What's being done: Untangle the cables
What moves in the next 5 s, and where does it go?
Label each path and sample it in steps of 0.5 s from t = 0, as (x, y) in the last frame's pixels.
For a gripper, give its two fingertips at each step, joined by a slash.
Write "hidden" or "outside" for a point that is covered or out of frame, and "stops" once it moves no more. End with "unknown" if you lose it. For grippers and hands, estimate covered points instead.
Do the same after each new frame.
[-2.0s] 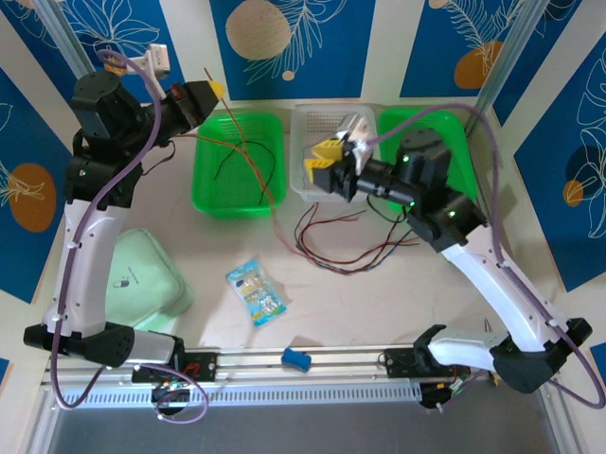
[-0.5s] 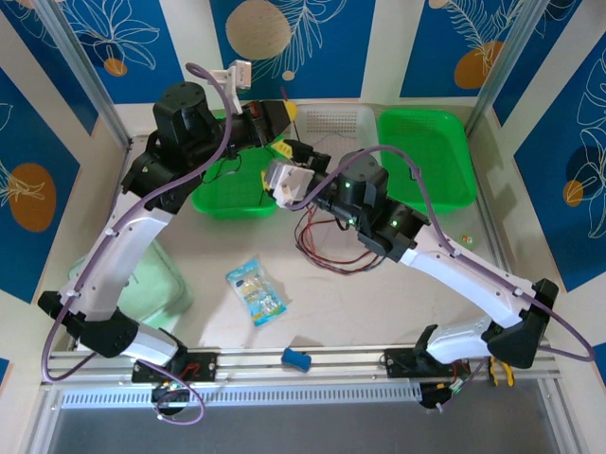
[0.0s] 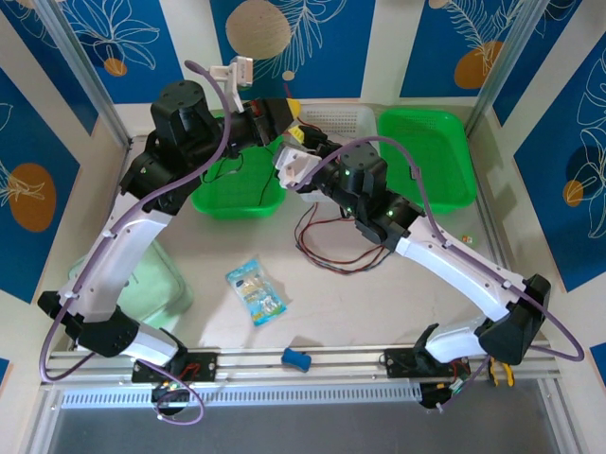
red cable: (309, 166) (309, 175) (307, 170) (308, 168) (311, 166) (300, 175) (310, 175) (312, 177) (318, 189) (324, 201) (331, 199)
red cable: (312, 175) (309, 189) (306, 189) (308, 184) (311, 180) (297, 189) (311, 189) (310, 187) (316, 196) (323, 204) (332, 203)
robot's left gripper: (299, 106)/(299, 106) (299, 103)/(299, 103) (297, 103)/(297, 103) (300, 105)/(301, 105) (304, 108)/(305, 108) (301, 103)/(302, 103) (304, 105)/(305, 105) (314, 112)/(315, 112) (325, 131)/(326, 131) (333, 142)/(333, 142) (317, 135)/(318, 136)
robot's right gripper: (283, 153)/(293, 132) (272, 157)/(272, 157) (272, 170)/(274, 162) (277, 150)/(281, 139) (295, 128)/(295, 128) (297, 163)/(297, 163) (327, 161)/(328, 160) (369, 135)/(383, 128) (360, 139)/(368, 144) (325, 164)/(334, 173) (323, 164)/(323, 164)

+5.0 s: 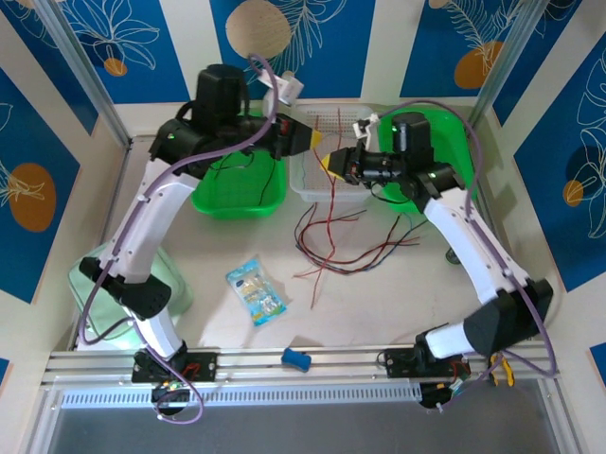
red cable: (331, 199) (327, 151) (308, 126) (229, 133) (197, 133) (178, 132) (175, 135) hidden (207, 132) (223, 129) (243, 126)
red cable: (332, 203) (350, 157) (388, 131) (416, 136) (430, 134) (443, 138) (475, 148) (489, 144) (446, 112) (436, 122) (433, 142)
robot's left gripper: (318, 136)/(319, 137) (257, 108)/(257, 108) (206, 102)/(207, 102) (122, 113)/(123, 112) (90, 110)/(91, 109) (50, 113)/(51, 113) (33, 125)/(34, 124) (49, 101)/(50, 101) (155, 61)/(155, 61) (190, 45)/(191, 45) (202, 44)/(203, 44)
robot's right gripper: (322, 165)/(323, 165) (382, 126)/(383, 126) (439, 109)/(439, 109) (487, 106)/(488, 107) (502, 93)/(503, 93) (525, 104)/(525, 105) (542, 106)/(543, 106) (532, 95)/(533, 95) (470, 36)/(471, 36) (491, 3)/(491, 4) (459, 59)/(460, 59)

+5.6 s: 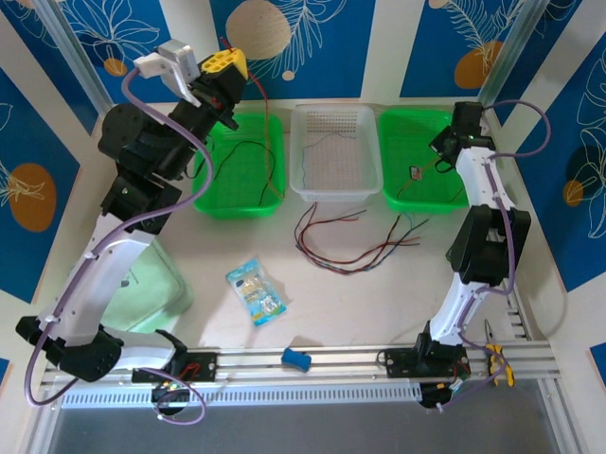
red cable: (266, 121) (307, 128) (329, 137) (354, 124) (383, 106) (385, 132) (395, 131) (404, 129) (412, 127) (411, 152) (408, 177)
red cable: (431, 166) (424, 167) (420, 161) (419, 157) stops
robot's left gripper: (240, 53)/(241, 53) (300, 59)/(301, 60) (320, 61)/(321, 61) (367, 23)/(367, 23) (387, 32)/(387, 32) (399, 75)/(400, 76) (403, 59)/(403, 59) (405, 63)/(406, 63) (409, 68)/(410, 69) (414, 80)/(414, 80) (408, 143)/(409, 143)
robot's right gripper: (448, 150)/(449, 150) (426, 167)/(431, 173) (430, 148)/(448, 170) (426, 155)/(447, 180) (440, 173)/(461, 201) (415, 173)/(439, 190) (374, 149)/(388, 164) (384, 111)/(396, 128) (416, 112)/(428, 135) (423, 133)/(434, 158) (438, 136)/(448, 161)

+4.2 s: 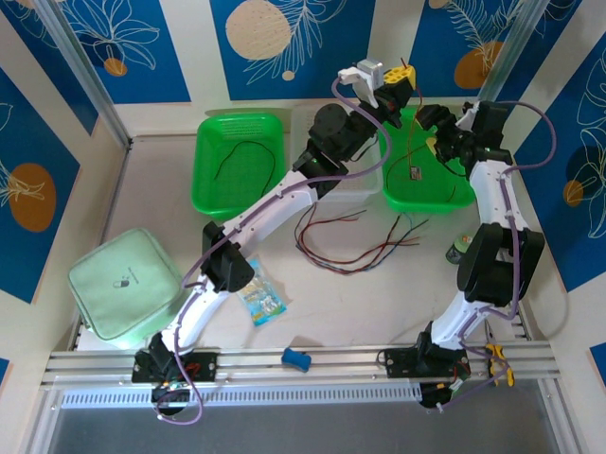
red cable: (413, 126) (410, 165) (407, 178) (404, 182) (402, 184) (411, 184) (412, 184) (412, 184) (414, 179) (415, 177) (420, 170)
robot's left gripper: (412, 70)/(412, 70) (415, 102)/(416, 103) (408, 154)/(408, 154) (395, 170)/(419, 174) (386, 162)/(413, 165) (358, 143)/(386, 144) (296, 159)/(322, 157) (282, 176)/(308, 174) (284, 180)/(309, 178) stops
robot's right gripper: (418, 117)/(429, 140) (430, 138)/(439, 164) (439, 137)/(451, 162) (437, 145)/(450, 170) (439, 160)/(449, 188) (404, 181)/(421, 202) (368, 186)/(390, 185) (359, 195)/(374, 180) (362, 198)/(372, 186) (371, 189)/(371, 189) (406, 164)/(406, 164)

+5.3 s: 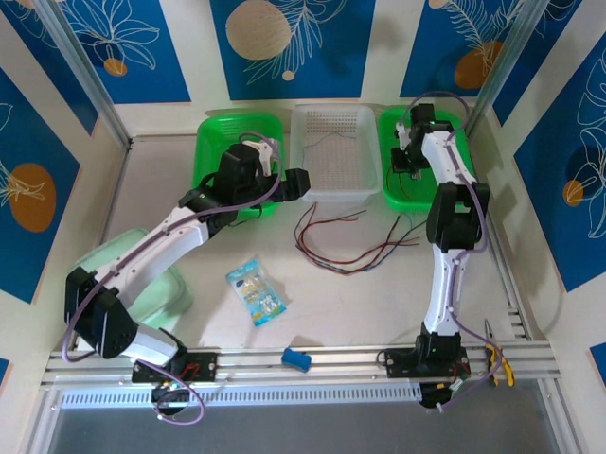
black cable: (367, 260) (367, 260) (367, 260) (367, 260) (367, 260) (367, 260) (367, 260) (368, 258) (371, 249) (376, 216) (364, 201)
thin blue cable: (371, 260) (371, 260) (371, 260) (371, 260) (371, 260) (371, 260) (371, 260) (372, 258) (373, 249) (375, 219) (363, 203)
robot's left gripper: (282, 181)/(306, 178) (279, 185)/(303, 183) (266, 199)/(291, 197) (262, 224)/(287, 223) (266, 233)/(292, 234) (267, 234)/(292, 234) (266, 234)/(292, 234) (265, 234)/(291, 234) (277, 220)/(302, 220) (286, 196)/(309, 196) (296, 170)/(316, 170)
robot's right gripper: (400, 170)/(400, 170) (393, 181)/(404, 182) (409, 152)/(425, 157) (380, 231)/(394, 236) (396, 246)/(406, 251) (395, 247)/(402, 251) (392, 249)/(395, 251) (395, 239)/(395, 239) (395, 231)/(396, 231) (386, 202)/(386, 202) (369, 186)/(369, 186)

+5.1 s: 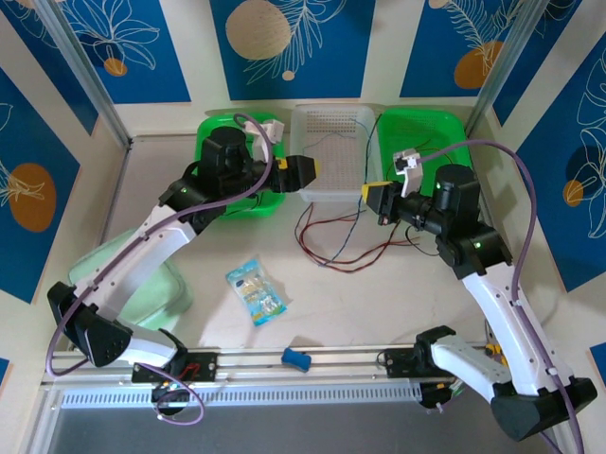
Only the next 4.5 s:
black cable: (361, 199) (343, 201) (346, 203) (338, 208) (332, 206) (329, 204) (329, 201) (328, 200) (325, 197) (323, 196)
thin blue cable: (360, 201) (342, 203) (345, 205) (338, 211) (332, 210) (329, 207) (329, 206) (327, 203) stops
robot's left gripper: (297, 166)/(317, 166) (309, 154)/(327, 153) (303, 135)/(320, 138) (303, 130)/(319, 135) (308, 139)/(318, 142) (312, 141)/(313, 141) (311, 139)/(311, 139) stops
robot's right gripper: (365, 187)/(365, 187) (345, 196)/(345, 196) (348, 197)/(348, 197) (345, 205)/(345, 205) (331, 207)/(331, 206) (328, 203)/(328, 203) (328, 207)/(337, 188) (304, 197)/(311, 175) (297, 171)/(302, 155) (301, 160)/(301, 159)

